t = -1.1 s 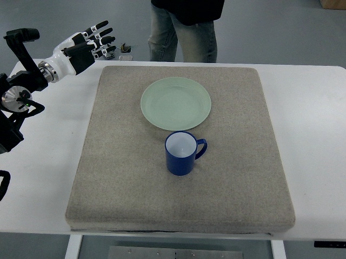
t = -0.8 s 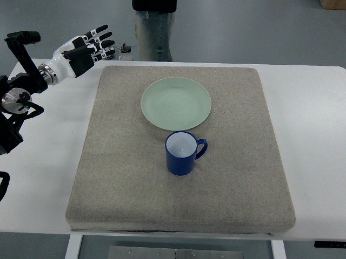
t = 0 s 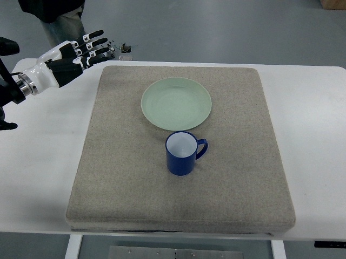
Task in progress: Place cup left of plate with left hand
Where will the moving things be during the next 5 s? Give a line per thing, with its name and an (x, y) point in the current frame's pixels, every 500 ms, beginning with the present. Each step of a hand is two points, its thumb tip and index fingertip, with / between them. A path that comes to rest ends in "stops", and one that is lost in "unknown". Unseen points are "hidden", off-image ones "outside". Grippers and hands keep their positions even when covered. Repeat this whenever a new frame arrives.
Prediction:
blue mug: (183, 153) (183, 153) (183, 153) (183, 153) (183, 153) (183, 153) (183, 153) (184, 154) (177, 136) (159, 107) (141, 100)
black and white robot hand: (114, 56)/(103, 32) (106, 96)/(109, 61) (142, 136)/(149, 97) (157, 150)/(166, 110) (170, 162)/(180, 122) (177, 165)/(188, 124) (181, 167)/(192, 128) (183, 165)/(195, 135) (178, 145)/(185, 117) (161, 114)/(164, 87) (142, 104)/(141, 80)

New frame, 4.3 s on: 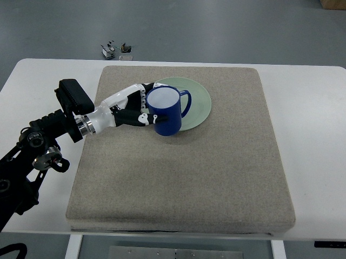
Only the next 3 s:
blue mug: (167, 110) (148, 103) (129, 96) (120, 93) (123, 99) stops
black and white robot hand: (168, 118)/(173, 90) (150, 108)/(150, 83) (132, 98)/(128, 76) (122, 95)/(116, 73) (124, 101)/(119, 72) (116, 92)/(111, 61) (103, 58)/(97, 30)

